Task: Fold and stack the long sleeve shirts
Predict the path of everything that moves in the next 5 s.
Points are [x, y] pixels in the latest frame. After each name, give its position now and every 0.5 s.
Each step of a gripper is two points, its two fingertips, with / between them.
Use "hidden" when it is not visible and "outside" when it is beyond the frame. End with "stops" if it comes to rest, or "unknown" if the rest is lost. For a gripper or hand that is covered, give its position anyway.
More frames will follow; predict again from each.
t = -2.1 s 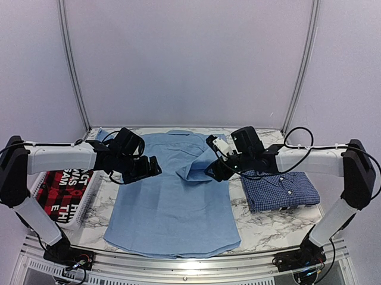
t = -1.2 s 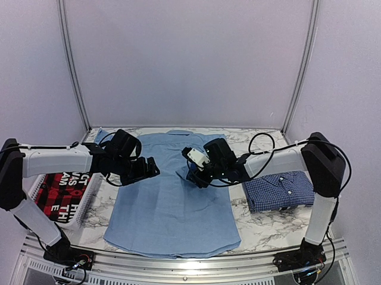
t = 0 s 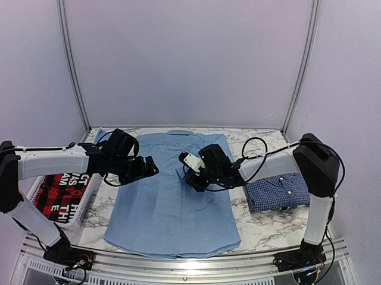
robot's left gripper: [138, 178]/[158, 172] [138, 178]/[158, 172] [139, 177]/[159, 170] [149, 174]/[167, 169] [154, 167]/[176, 170] [157, 160]/[175, 163] [160, 156]/[160, 156] [145, 127]/[145, 127] [136, 112]/[136, 112] [139, 115]/[139, 115] [142, 109]/[142, 109]
robot's right gripper: [187, 182]/[195, 172] [186, 186]/[196, 174] [185, 166]/[185, 166] [171, 142]/[171, 142] [168, 141]/[168, 141] [166, 139]/[166, 139] [166, 137]/[169, 138] [197, 143]/[208, 146] [223, 179]/[234, 179] [235, 227]/[242, 226] [236, 240]/[241, 240]

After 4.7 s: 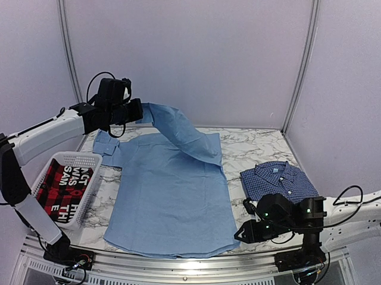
light blue long sleeve shirt: [168, 188] [168, 187] [166, 185] [159, 184] [152, 185] [152, 185] [151, 185] [152, 188] [152, 192] stops
robot's left gripper: [141, 110]/[141, 110] [143, 108]/[143, 108] [138, 94]/[138, 94] [113, 92]/[113, 92] [103, 98]/[103, 98] [104, 98]/[104, 98] [104, 97]/[104, 97] [113, 103]/[113, 103] [148, 140]/[148, 140] [160, 184]/[164, 186] [152, 188]/[163, 190]
robot's right gripper: [235, 236]/[242, 236] [236, 240]/[240, 240] [226, 230]/[226, 230] [198, 233]/[198, 233] [175, 240]/[175, 240] [173, 241]/[173, 241] [170, 238]/[170, 238] [162, 236]/[172, 233] [199, 181]/[210, 182] [206, 183]/[218, 184] [206, 185]/[219, 185]

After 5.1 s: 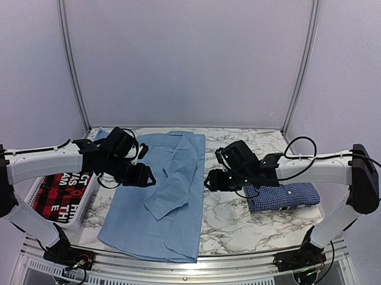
robot's left gripper: [144, 183]/[155, 184] [144, 194]/[153, 194] [153, 197]/[161, 197] [168, 201]/[169, 201] [200, 212]/[203, 213] [166, 182]/[176, 182] [155, 190]/[166, 193] [160, 196]/[165, 198] [194, 209]/[194, 209] [204, 223]/[213, 228] [181, 206]/[190, 208]
robot's right gripper: [205, 183]/[218, 184] [206, 183]/[219, 183] [206, 185]/[219, 185] [206, 185]/[219, 185] [208, 185]/[221, 185] [209, 182]/[222, 183] [210, 185]/[224, 185] [211, 185]/[224, 185] [214, 185]/[227, 186] [217, 197]/[232, 199] [213, 213]/[226, 214]

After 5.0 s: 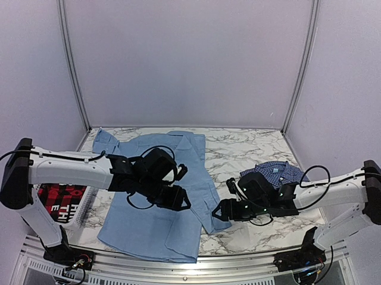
robot's left gripper: [181, 206]/[190, 208] [174, 207]/[184, 206] [159, 179]/[168, 177] [160, 177]/[168, 174] [161, 175]/[168, 172] [161, 175]/[168, 171] [165, 171]/[166, 171] [161, 173]/[166, 170] [151, 169]/[159, 165] [156, 170]/[163, 167] [161, 166]/[166, 162]
robot's right gripper: [213, 213]/[226, 214] [210, 208]/[226, 206] [203, 227]/[213, 222] [205, 233]/[210, 230] [200, 222]/[200, 222] [177, 223]/[177, 223] [173, 233]/[173, 233] [171, 239]/[173, 237] [173, 200]/[185, 195] [203, 144]/[213, 145] [197, 137]/[205, 139]

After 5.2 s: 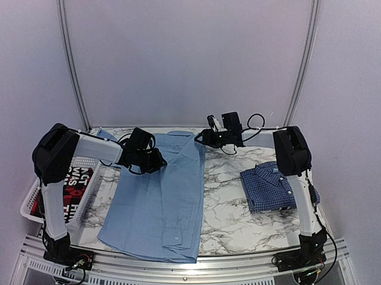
light blue long sleeve shirt: [152, 193] [152, 193] [152, 193] [152, 193] [152, 193] [152, 193] [157, 193] [166, 193] [179, 194] stops
robot's left gripper: [162, 166]/[166, 164] [162, 168]/[163, 167] [162, 169]/[162, 169] [161, 170]/[162, 170] [155, 166]/[160, 163] [141, 187]/[146, 185] [144, 208]/[149, 207] [170, 213]/[176, 213] [175, 205]/[181, 205] [139, 153]/[145, 152] [119, 157]/[125, 155]
robot's right gripper: [196, 140]/[203, 142] [194, 141]/[199, 144] [194, 142]/[194, 142] [193, 145]/[194, 146] [197, 130]/[202, 132] [187, 162]/[193, 163] [189, 180]/[194, 181] [208, 174]/[212, 175] [218, 174]/[223, 175] [215, 163]/[221, 164] [213, 164]/[220, 164]

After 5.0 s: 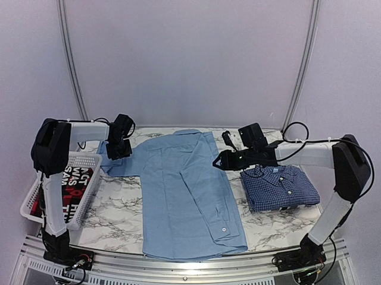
light blue long sleeve shirt: [181, 194] [181, 194] [181, 194] [182, 193] [182, 192] [183, 191] [183, 191] [183, 191] [185, 190] [190, 188] [194, 186]
robot's left gripper: [118, 157]/[124, 155] [112, 159]/[119, 156] [114, 161]/[120, 159] [118, 155]/[118, 155] [119, 124]/[119, 124] [116, 104]/[116, 104] [115, 107]/[115, 107] [116, 108]/[116, 108] [124, 95]/[124, 95] [157, 89]/[157, 89] [180, 77]/[180, 77]
robot's right gripper: [213, 164]/[220, 164] [211, 167]/[218, 168] [210, 168]/[216, 168] [206, 171]/[213, 171] [185, 192]/[192, 189] [151, 229]/[159, 226] [138, 251]/[146, 246] [148, 249]/[150, 248] [157, 242]/[157, 242] [182, 243]/[182, 243] [193, 241]/[193, 241]

